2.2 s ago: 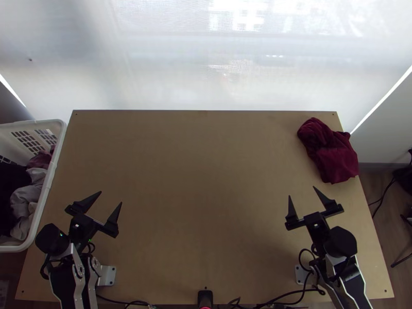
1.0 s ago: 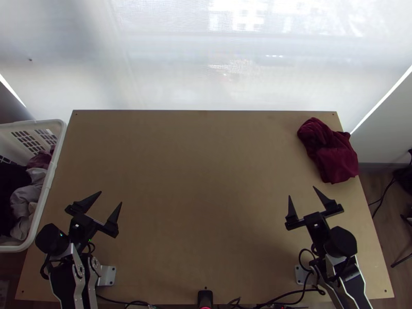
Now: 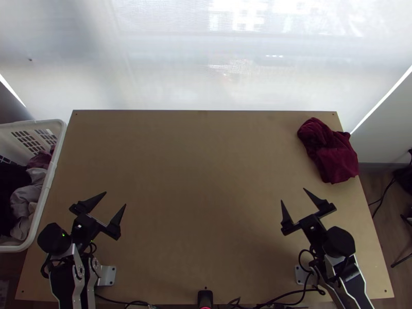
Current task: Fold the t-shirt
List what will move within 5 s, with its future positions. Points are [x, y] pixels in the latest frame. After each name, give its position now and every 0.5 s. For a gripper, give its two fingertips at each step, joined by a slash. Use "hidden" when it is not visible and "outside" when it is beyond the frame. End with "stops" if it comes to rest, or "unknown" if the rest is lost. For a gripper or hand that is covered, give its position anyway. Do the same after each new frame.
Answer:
robot's left gripper: [110, 195]/[130, 208] [114, 196]/[133, 210] [108, 194]/[128, 206] [91, 184]/[114, 194] [65, 180]/[91, 182] [22, 188]/[49, 183] [11, 198]/[34, 190] [14, 195]/[33, 187] [14, 195]/[31, 187] [10, 195]/[28, 188] [18, 197]/[30, 192]
robot's right gripper: [280, 201]/[303, 187] [281, 204]/[302, 190] [295, 201]/[319, 189] [310, 187]/[339, 180] [315, 171]/[346, 164] [321, 157]/[355, 150] [322, 153]/[356, 147] [317, 152]/[350, 146] [313, 150]/[346, 143] [309, 150]/[342, 142] [308, 148]/[341, 141]

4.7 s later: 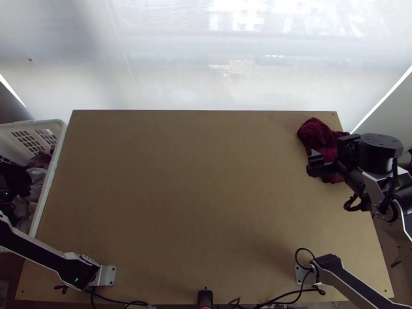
grey t-shirt: [27, 201] [27, 200] [25, 196] [18, 179] [22, 166] [42, 160] [62, 153] [122, 165] [183, 176] [214, 192] [212, 191]
robot's left gripper: [12, 197]/[31, 190] [23, 195]/[27, 193] [22, 190]/[22, 190] outside outside outside [17, 121]/[18, 121] [122, 151]/[122, 152] [200, 164]/[201, 165] [244, 175]/[254, 191] [193, 145]/[211, 162]
robot's right gripper: [309, 150]/[341, 142] [308, 147]/[340, 140] [307, 148]/[339, 140] [306, 148]/[338, 141] [307, 148]/[339, 142] [311, 150]/[342, 145] [310, 158]/[342, 152] [306, 167]/[336, 161] [303, 175]/[331, 169] [306, 181]/[335, 176] [305, 181]/[333, 177]

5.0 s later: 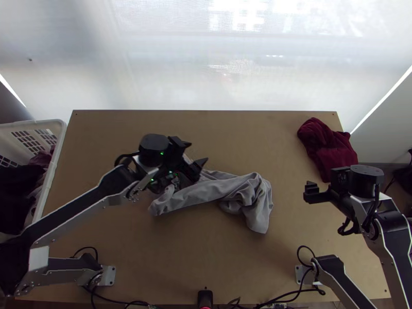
grey t-shirt: [212, 191] [212, 191] [212, 191] [212, 191] [212, 191] [212, 191] [217, 192] [221, 203] [223, 209] stops
robot's left gripper: [193, 145]/[211, 162] [135, 172]/[152, 186] [139, 188]/[154, 200] [151, 195]/[165, 206] [152, 206]/[165, 219] [158, 212]/[161, 216] [191, 221]/[191, 221] [257, 230]/[257, 230] [258, 211]/[268, 235] [210, 182]/[221, 202] [169, 191]/[181, 209]
robot's right gripper: [305, 181]/[333, 177] [300, 180]/[327, 175] [287, 187]/[309, 181] [277, 198]/[297, 189] [277, 200]/[296, 191] [277, 199]/[297, 190] [279, 203]/[298, 194] [284, 205]/[304, 196] [284, 209]/[305, 199] [273, 214]/[293, 201] [267, 235]/[282, 217]

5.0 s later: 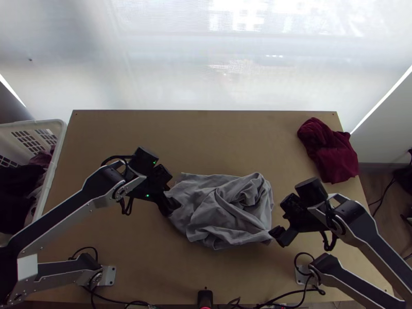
grey t-shirt: [223, 209] [223, 209] [223, 209] [223, 209] [223, 209] [223, 209] [225, 205] [228, 201] [252, 192] [276, 194] [275, 196]
robot's left gripper: [169, 191]/[181, 209] [158, 195]/[171, 213] [154, 195]/[167, 212] [149, 193]/[163, 209] [146, 194]/[160, 210] [144, 194]/[158, 210] [143, 194]/[157, 209] [144, 190]/[159, 205] [151, 186]/[165, 202] [168, 174]/[181, 191] [193, 172]/[204, 190]
robot's right gripper: [267, 235]/[282, 217] [249, 248]/[259, 225] [231, 256]/[236, 230] [224, 249]/[227, 224] [223, 241]/[225, 223] [225, 238]/[227, 228] [226, 227]/[226, 227] [250, 182]/[250, 182] [313, 150]/[313, 150] [365, 162]/[365, 162] [362, 172]/[362, 172]

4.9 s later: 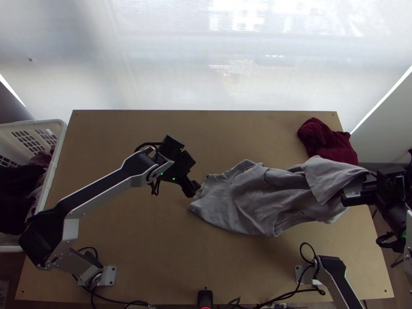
grey t-shirt: [276, 196] [273, 196] [270, 196] [269, 196] [264, 190] [258, 183] [241, 178] [234, 189] [251, 198] [258, 206] [261, 213]
robot's left gripper: [189, 173]/[200, 190] [209, 166]/[220, 182] [229, 159]/[240, 174] [234, 167]/[240, 177] [233, 175]/[233, 175] [208, 150]/[208, 150] [176, 146]/[176, 146] [161, 171]/[161, 171] [222, 194]/[222, 194] [270, 218]/[279, 249] [235, 173]/[245, 197]
robot's right gripper: [364, 170]/[364, 170] [353, 176]/[354, 176] [350, 179]/[351, 179] [350, 181]/[350, 181] [351, 182]/[351, 182] [343, 172]/[344, 172] [331, 155]/[331, 155] [329, 159]/[330, 159] [332, 165]/[332, 165] [335, 169]/[335, 169] [335, 170]/[336, 170]

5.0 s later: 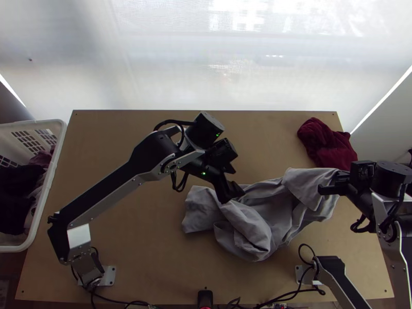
grey t-shirt: [261, 213] [261, 212] [261, 212] [257, 207] [254, 201] [244, 196] [241, 199] [239, 202] stops
robot's left gripper: [235, 173]/[245, 197] [220, 176]/[226, 198] [202, 181]/[206, 202] [200, 190]/[201, 207] [194, 184]/[194, 184] [151, 139]/[151, 139] [140, 187]/[142, 190] [134, 187]/[146, 210] [158, 184]/[168, 202] [164, 194]/[172, 210] [165, 189]/[171, 201]
robot's right gripper: [335, 170]/[336, 170] [335, 168]/[336, 168] [336, 169]/[336, 169] [335, 169]/[336, 169] [336, 170]/[336, 170] [330, 155]/[330, 155] [322, 148]/[323, 148] [319, 151]/[319, 151] stops

